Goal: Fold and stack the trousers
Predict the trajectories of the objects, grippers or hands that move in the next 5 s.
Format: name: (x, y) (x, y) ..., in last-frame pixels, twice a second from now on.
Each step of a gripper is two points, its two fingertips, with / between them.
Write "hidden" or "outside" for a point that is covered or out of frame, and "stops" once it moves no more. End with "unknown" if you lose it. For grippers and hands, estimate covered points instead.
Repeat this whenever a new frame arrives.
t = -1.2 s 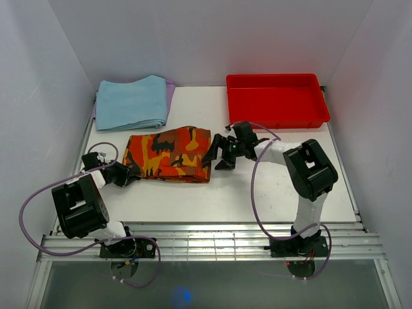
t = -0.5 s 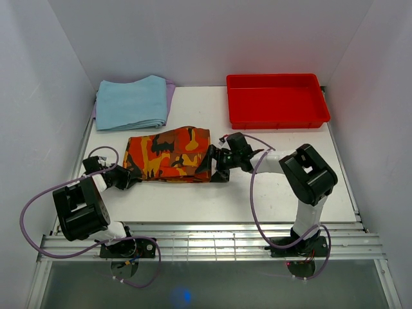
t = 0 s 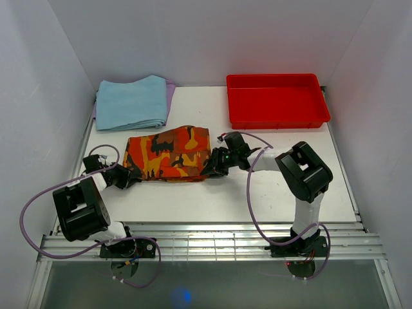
orange camouflage trousers: (169, 154) (169, 152) (169, 145) (164, 125) (154, 104) (142, 86) (136, 85) (133, 88) (130, 93) (130, 99) (131, 102)
robot's left gripper: (140, 177)/(141, 174) (134, 168)/(136, 166) (131, 150)/(134, 149) (131, 130)/(134, 130) (118, 100)/(122, 100) (102, 83)/(105, 82) (98, 91)/(101, 90) (92, 87)/(95, 86) (94, 108)/(97, 108) (94, 118)/(101, 115) (85, 130)/(100, 122)
robot's right gripper: (202, 174)/(203, 175) (200, 168)/(203, 168) (197, 158)/(200, 158) (194, 141)/(197, 140) (176, 108)/(178, 107) (161, 94)/(163, 92) (157, 108)/(160, 106) (154, 105)/(156, 103) (156, 115)/(160, 111) (161, 110)/(172, 102) (181, 94)/(198, 86)

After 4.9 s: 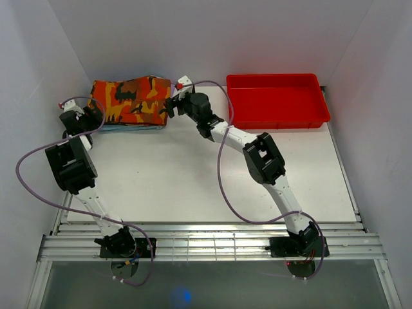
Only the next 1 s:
robot's left gripper: (89, 124)/(100, 118) (89, 138)/(106, 132) (122, 153)/(139, 154)
robot's right gripper: (165, 104)/(180, 94) (197, 92)/(214, 84) (260, 140)/(278, 132)

